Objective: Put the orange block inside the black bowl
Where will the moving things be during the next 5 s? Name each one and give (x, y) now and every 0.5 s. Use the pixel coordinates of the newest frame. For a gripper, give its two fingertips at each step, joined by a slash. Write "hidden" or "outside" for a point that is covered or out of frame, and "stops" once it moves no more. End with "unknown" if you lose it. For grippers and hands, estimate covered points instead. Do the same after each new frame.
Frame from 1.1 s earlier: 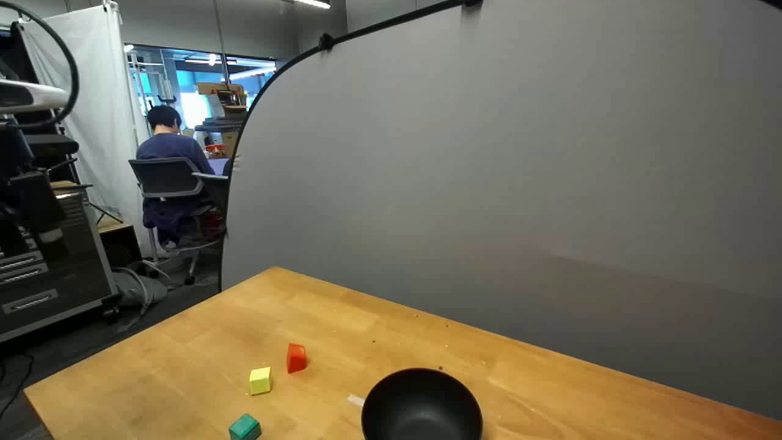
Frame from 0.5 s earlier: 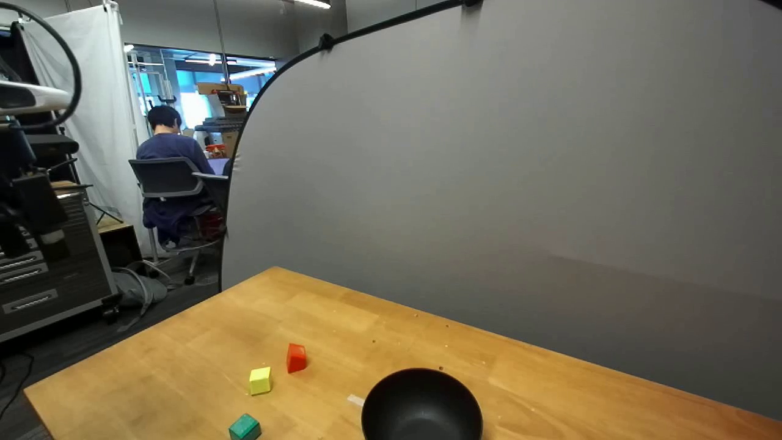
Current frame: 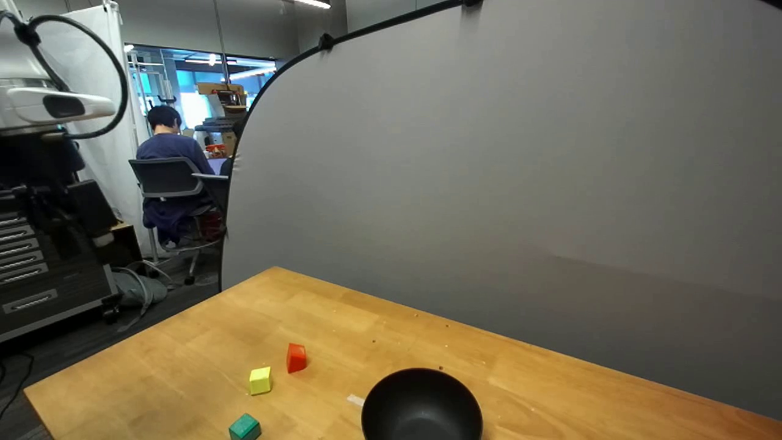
orange block: (296, 358) (296, 358) (296, 358) (296, 358) (296, 358) (296, 358) (296, 358) (296, 358) (296, 355) (308, 319) (329, 300)
gripper: (111, 260)/(75, 257) (179, 261)/(151, 252) (245, 268)/(220, 258) (287, 291)/(263, 279) (303, 319)/(281, 302) (301, 345)/(282, 324) (290, 367)/(275, 343) (294, 369)/(280, 347) (294, 363)/(286, 351) (305, 326)/(297, 315) (327, 301)/(320, 290)

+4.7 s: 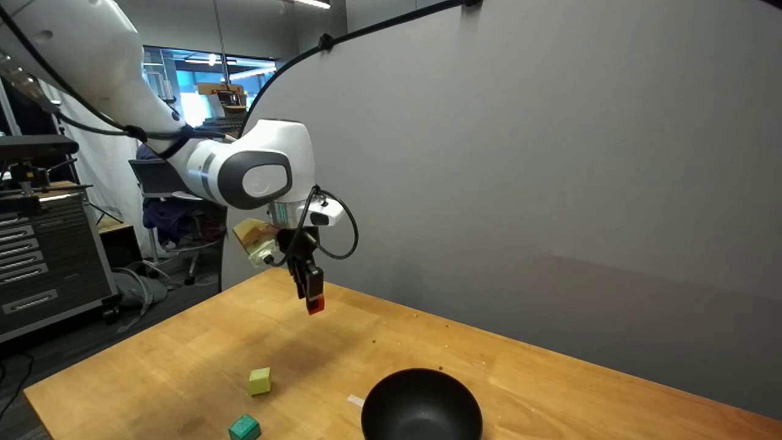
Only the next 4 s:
orange block: (314, 301) (336, 302) (358, 334) (371, 363) (389, 383) (413, 413) (423, 432) stops
gripper: (313, 309)/(304, 299) (334, 309)/(327, 296) (352, 345)/(349, 326) (360, 383)/(360, 360) (379, 397)/(381, 372) (402, 408)/(405, 382) (413, 407)/(418, 360) (388, 327)/(381, 293) (348, 267)/(330, 245)

